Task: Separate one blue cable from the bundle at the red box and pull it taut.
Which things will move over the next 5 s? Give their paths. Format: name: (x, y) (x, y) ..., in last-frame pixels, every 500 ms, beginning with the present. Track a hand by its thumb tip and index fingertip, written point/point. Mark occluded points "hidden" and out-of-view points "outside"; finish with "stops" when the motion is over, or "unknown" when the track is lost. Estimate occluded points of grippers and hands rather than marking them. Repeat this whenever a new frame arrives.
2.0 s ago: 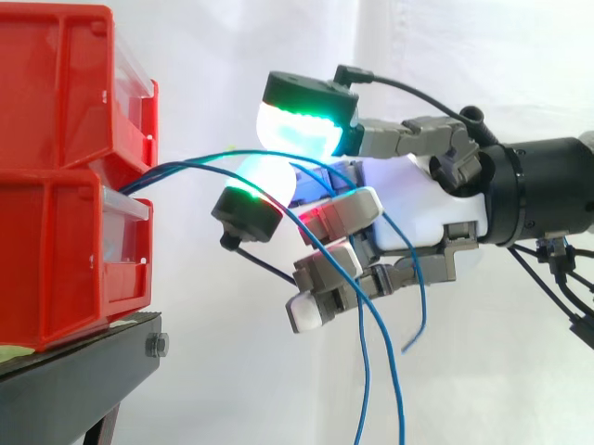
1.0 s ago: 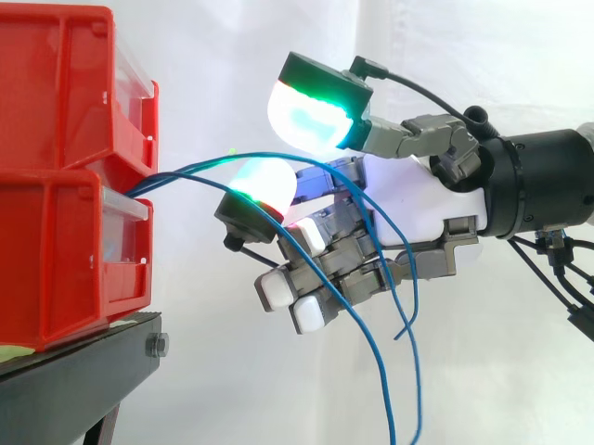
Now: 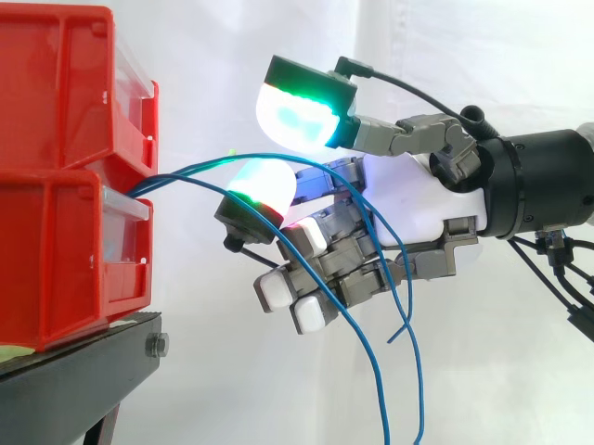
blue cable with yellow tag: (349, 187) (339, 191) (330, 199) (328, 216) (335, 230) (352, 217) (369, 204) (379, 208) (384, 222) (388, 230) (390, 234)
plain blue cable: (317, 166) (320, 169) (324, 179) (327, 206) (330, 232) (338, 235) (346, 237) (351, 243) (356, 250) (358, 256) (358, 260)
plain blue cable: (293, 250) (293, 252) (293, 255) (292, 260) (300, 258) (311, 254) (322, 250) (323, 252) (317, 258) (311, 262) (309, 263)
five-fingered robot hand: (275, 133)/(277, 170) (274, 144)/(278, 171) (277, 154)/(280, 177) (289, 179)/(291, 200) (314, 204)/(316, 223) (343, 201)/(344, 218) (371, 198)/(371, 214) (394, 208)/(392, 223) (414, 226)/(408, 242) (424, 238)/(418, 252) (427, 244)/(420, 256)

